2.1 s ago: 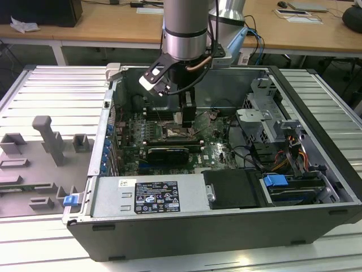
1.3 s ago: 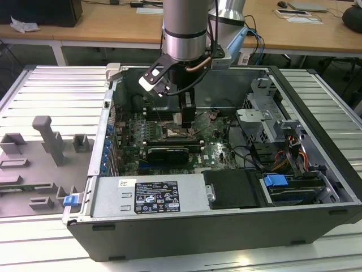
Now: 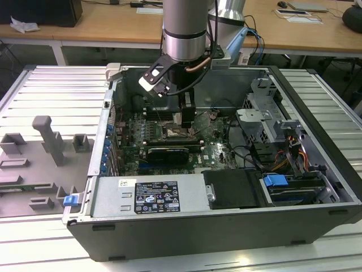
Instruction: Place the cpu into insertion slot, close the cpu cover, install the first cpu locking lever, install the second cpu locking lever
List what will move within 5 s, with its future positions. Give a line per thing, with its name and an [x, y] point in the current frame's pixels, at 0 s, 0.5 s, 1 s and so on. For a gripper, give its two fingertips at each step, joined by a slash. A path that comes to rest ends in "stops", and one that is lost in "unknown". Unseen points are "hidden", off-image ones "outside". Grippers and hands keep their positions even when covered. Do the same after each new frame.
silver cpu chip: [184, 119] [182, 120] [181, 122] [179, 124] [178, 125] [178, 126] stops
gripper: [186, 128]/[184, 116] [185, 128]/[183, 116] [182, 132]/[180, 120] [180, 133]/[178, 121] [179, 134]/[177, 122] [179, 135]/[177, 123] [179, 135]/[177, 123] [179, 136]/[177, 124] stops

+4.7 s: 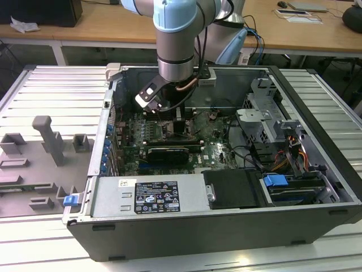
gripper: [179, 138]/[177, 126] [179, 138]/[177, 126] [179, 138]/[177, 126] [179, 138]/[177, 126] [179, 139]/[177, 125] [179, 138]/[177, 124] [179, 135]/[177, 122] [179, 131]/[178, 124] [178, 128]/[178, 127] stops

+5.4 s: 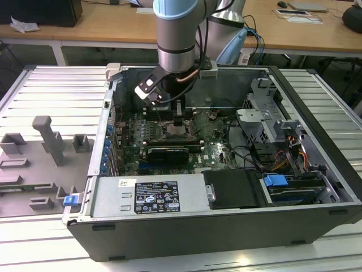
gripper: [178, 127]/[178, 126] [178, 126]/[178, 126] [179, 125]/[179, 125] [179, 125]/[179, 125] [179, 124]/[179, 124] [179, 123]/[179, 123] [180, 122]/[180, 122] [179, 120]/[179, 120] [179, 119]/[179, 118] stops

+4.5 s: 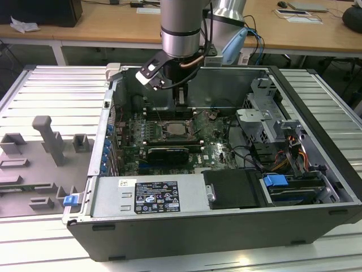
gripper: [179, 118]/[179, 118] [180, 117]/[180, 117] [182, 117]/[182, 117] [183, 117]/[183, 116] [184, 116]/[184, 116] [186, 115]/[186, 115] [187, 114]/[187, 114] [188, 112]/[188, 112] [190, 112]/[190, 111] [193, 111]/[193, 111] [195, 111]/[195, 111]

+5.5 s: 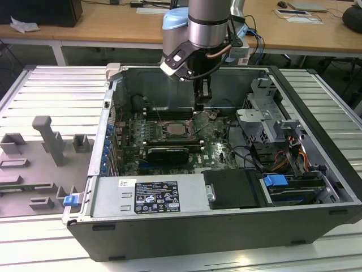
gripper: [198, 111]/[198, 111] [201, 111]/[201, 111] [203, 111]/[203, 111] [204, 111]/[204, 111] [207, 111]/[206, 111] [207, 111]/[207, 111] [210, 111]/[210, 110] [213, 112]/[213, 111] [215, 114]/[215, 113] [215, 117]/[214, 117] [212, 118]/[212, 118]

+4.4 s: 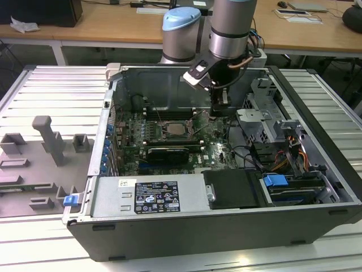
metal cpu cover: [199, 122] [198, 122] [197, 121] [195, 120] [195, 120] stops
gripper: [215, 117]/[215, 117] [213, 118]/[213, 118] [208, 118]/[208, 118] [206, 118]/[206, 118] [205, 118]/[205, 118] [205, 118]/[205, 118] [204, 118]/[204, 118] [203, 118]/[203, 118] [203, 118]/[202, 118] stops

